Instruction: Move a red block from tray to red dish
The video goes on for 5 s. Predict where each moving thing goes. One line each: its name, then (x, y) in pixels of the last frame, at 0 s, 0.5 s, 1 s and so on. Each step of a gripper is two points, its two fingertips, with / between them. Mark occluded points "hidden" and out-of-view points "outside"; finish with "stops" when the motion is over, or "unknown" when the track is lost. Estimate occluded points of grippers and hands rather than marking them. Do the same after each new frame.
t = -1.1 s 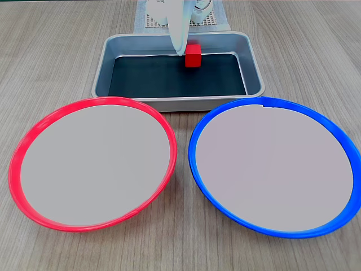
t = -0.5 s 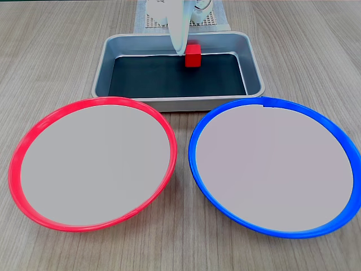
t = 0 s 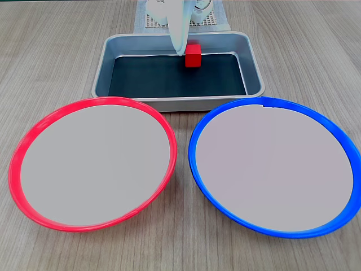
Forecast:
red block: (193, 55) (193, 55) (193, 55) (193, 55) (193, 55) (192, 49) (186, 16) (161, 59) (123, 152) (115, 171) (115, 171)
white robot gripper: (179, 54)/(182, 55) outside outside outside outside (171, 52)/(203, 50) (169, 18)/(200, 17) (143, 38)/(172, 39) (102, 93)/(128, 98) outside outside

